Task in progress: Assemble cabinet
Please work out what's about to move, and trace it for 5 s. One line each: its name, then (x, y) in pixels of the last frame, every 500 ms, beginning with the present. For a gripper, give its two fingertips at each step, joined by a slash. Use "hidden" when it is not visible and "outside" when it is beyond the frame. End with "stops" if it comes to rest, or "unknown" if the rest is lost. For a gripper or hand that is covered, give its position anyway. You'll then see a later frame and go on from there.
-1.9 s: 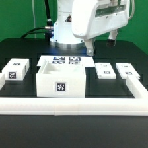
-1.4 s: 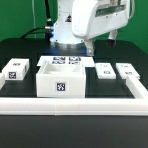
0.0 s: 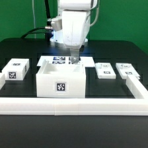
gripper: (76, 61)/(80, 52) (74, 62)/(76, 53) (71, 65)/(72, 55) (70, 69)/(72, 59) (71, 71)/(72, 60) (70, 70)/(72, 59) (71, 71)/(72, 61) (71, 69)/(72, 59) (70, 67)/(72, 57) (72, 70)/(74, 59) (68, 74)/(70, 64)

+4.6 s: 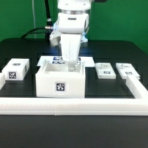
white cabinet body: (61, 79) (61, 80) (62, 80) (62, 80) (64, 81) (71, 84) (84, 85) (98, 87) (108, 88) (111, 88) (111, 88)
gripper: (71, 71)/(73, 60) (68, 73)/(70, 65) (68, 71)/(69, 67) (68, 71)/(69, 67) (68, 72)/(68, 68) (71, 74)/(70, 70) (82, 76)/(82, 72) (98, 78)/(98, 74) (109, 78)/(108, 74) (109, 79)/(108, 73) (110, 82)/(107, 70)

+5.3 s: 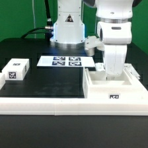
white cabinet door: (128, 71) (128, 71) (128, 71) (128, 71) (128, 71) (128, 71) (128, 71) (128, 71) (128, 71) (128, 70) (124, 67)
gripper: (110, 83)/(107, 70) (111, 70)/(108, 59) (118, 59)/(117, 50) (118, 59)/(118, 51) (124, 61)/(122, 53) (126, 71)/(123, 61) (126, 72)/(124, 62) (125, 71)/(123, 65) (124, 68)/(124, 67) (124, 68)/(124, 67) (117, 58)/(117, 57)

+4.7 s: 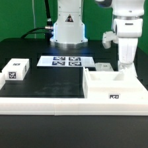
white cabinet door: (127, 69) (121, 66) (116, 63) (113, 62) (113, 62) (113, 62) (113, 62) (112, 62) (113, 63) (114, 64) (114, 65)
gripper: (123, 66)/(123, 66) (111, 55)/(111, 54) (109, 57)/(109, 57) (109, 58)/(109, 57) (109, 58)/(108, 57) (108, 57)/(108, 57) (108, 57)/(108, 57) (108, 58)/(108, 57) (109, 58)/(109, 58) (109, 59)/(109, 59) (111, 62)/(110, 61)

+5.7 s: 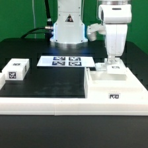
white cabinet door: (115, 66) (115, 66) (116, 67) (116, 68) (119, 74) (122, 78) stops
gripper: (110, 62)/(110, 62) (111, 62)/(110, 61) (112, 63)/(111, 62) (111, 63)/(110, 63) (114, 70)/(114, 69) (116, 74)/(115, 73) (116, 75)/(115, 72) (117, 79)/(114, 69) (115, 61)/(114, 54) (113, 59)/(113, 52) (111, 57)/(111, 51)

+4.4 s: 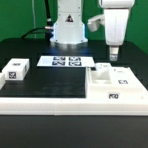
white cabinet door: (105, 71) (105, 71) (105, 71) (105, 71) (105, 71) (105, 71) (105, 71) (105, 71) (105, 71) (102, 57) (97, 62)
gripper: (114, 59)/(113, 52) (113, 59)/(113, 52) (107, 60)/(107, 53) (108, 63)/(107, 56) (106, 67)/(106, 60) (105, 70)/(105, 62) (105, 71)/(105, 66) (105, 69)/(105, 68) (105, 68)/(105, 68) (103, 53)/(103, 53) (97, 58)/(97, 57)

